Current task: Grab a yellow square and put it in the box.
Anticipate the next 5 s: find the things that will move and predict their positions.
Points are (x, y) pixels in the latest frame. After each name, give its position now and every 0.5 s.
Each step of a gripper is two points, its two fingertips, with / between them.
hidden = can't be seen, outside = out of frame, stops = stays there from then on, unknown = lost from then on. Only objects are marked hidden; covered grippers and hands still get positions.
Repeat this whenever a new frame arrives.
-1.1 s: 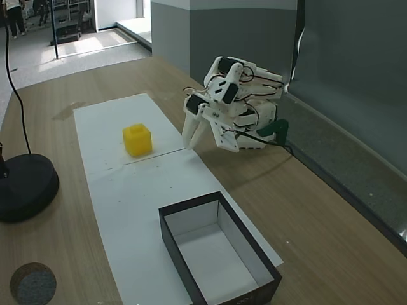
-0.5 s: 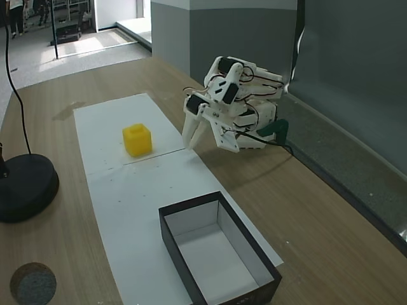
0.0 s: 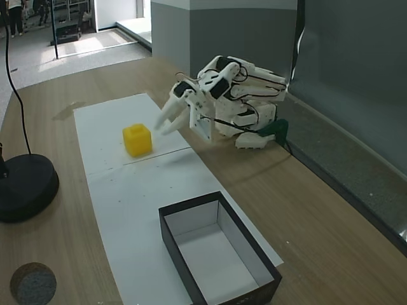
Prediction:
yellow cube: (137, 140) (137, 140) (137, 140) (138, 140) (155, 113) (196, 101) (233, 174) (237, 215) (234, 248) (230, 281) (230, 281)
gripper: (163, 135)/(160, 132) (150, 104)/(129, 84) (155, 124)/(121, 125) (147, 138)/(116, 144) (142, 139)/(125, 144) (211, 107)/(209, 100) (244, 188)/(247, 197) (242, 192)/(245, 207) (231, 169)/(231, 173) (190, 54)/(190, 54) (177, 68)/(177, 68)

